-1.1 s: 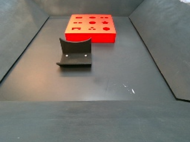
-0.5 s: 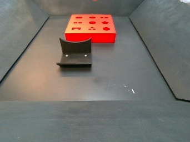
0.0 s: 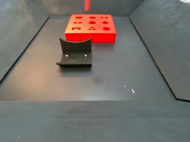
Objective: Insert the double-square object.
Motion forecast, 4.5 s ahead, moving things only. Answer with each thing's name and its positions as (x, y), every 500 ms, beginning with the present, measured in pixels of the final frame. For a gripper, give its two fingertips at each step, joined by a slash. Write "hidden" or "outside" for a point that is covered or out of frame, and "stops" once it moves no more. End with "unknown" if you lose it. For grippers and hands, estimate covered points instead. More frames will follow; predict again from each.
red double-square peg: (87, 3) (86, 4) (83, 5) (76, 7) (78, 8) (80, 9) (78, 8) (77, 10) (75, 11) (77, 12)
robot gripper: outside outside outside (78, 4)/(75, 2) (79, 5)/(77, 4) (80, 6)/(80, 5) (78, 5)/(78, 4) (76, 8)/(77, 6) (75, 8)/(75, 7) (76, 9)/(77, 8)

